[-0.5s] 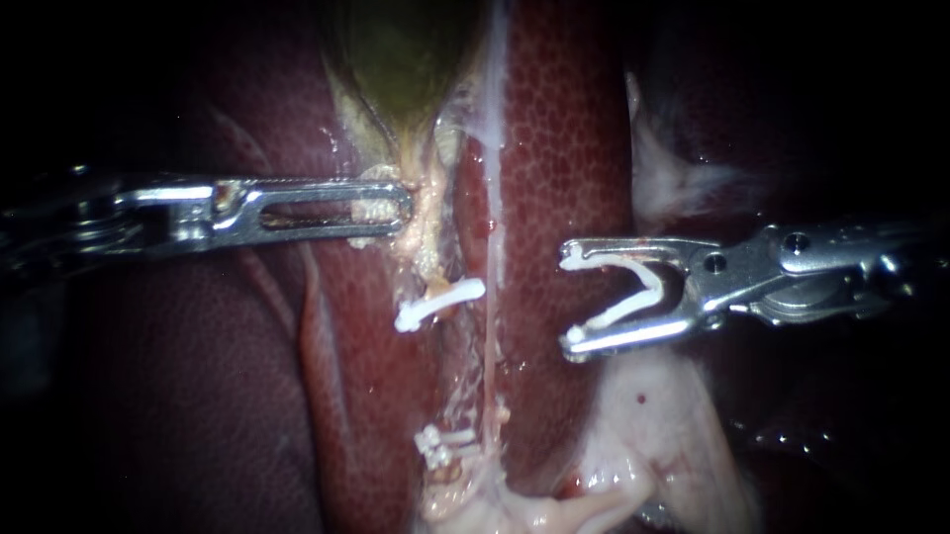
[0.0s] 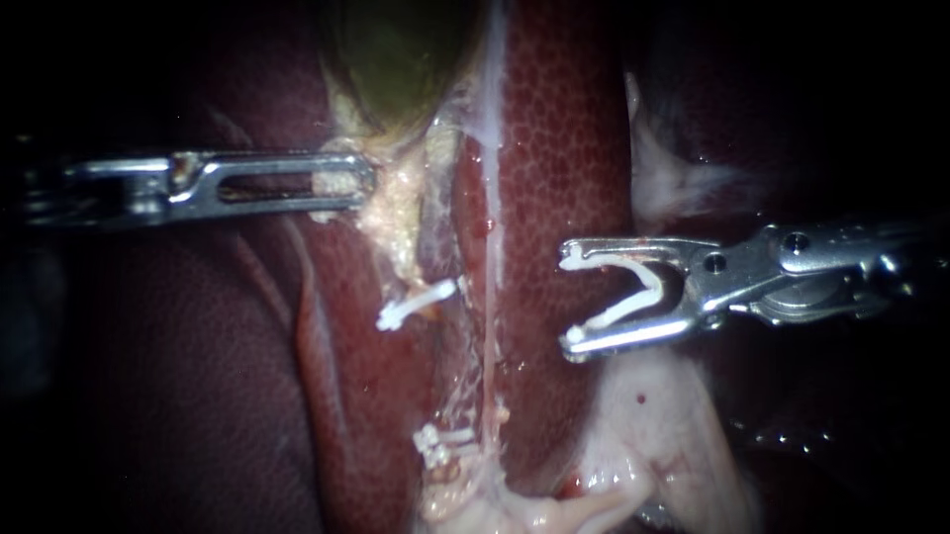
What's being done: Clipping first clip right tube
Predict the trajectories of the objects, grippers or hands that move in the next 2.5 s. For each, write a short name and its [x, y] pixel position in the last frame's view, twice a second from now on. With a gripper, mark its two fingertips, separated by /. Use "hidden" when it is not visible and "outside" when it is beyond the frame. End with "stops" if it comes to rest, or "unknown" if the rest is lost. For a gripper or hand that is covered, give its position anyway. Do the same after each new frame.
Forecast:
white surgical clip: [615, 294] [591, 309] [568, 323] [530, 357] [491, 391] [475, 399]
green gallbladder with pale neck: [404, 101] [391, 100] [379, 98] stops
left gripper: [376, 177]/[373, 190] [342, 159]/[339, 173] [308, 141]/[305, 155] [295, 134]/[292, 149] stops
right gripper: [561, 252]/[566, 352] [541, 269]/[543, 364] [520, 287]/[521, 376] [486, 324]/[486, 404] [449, 363]/[451, 432] [432, 377]/[436, 439]

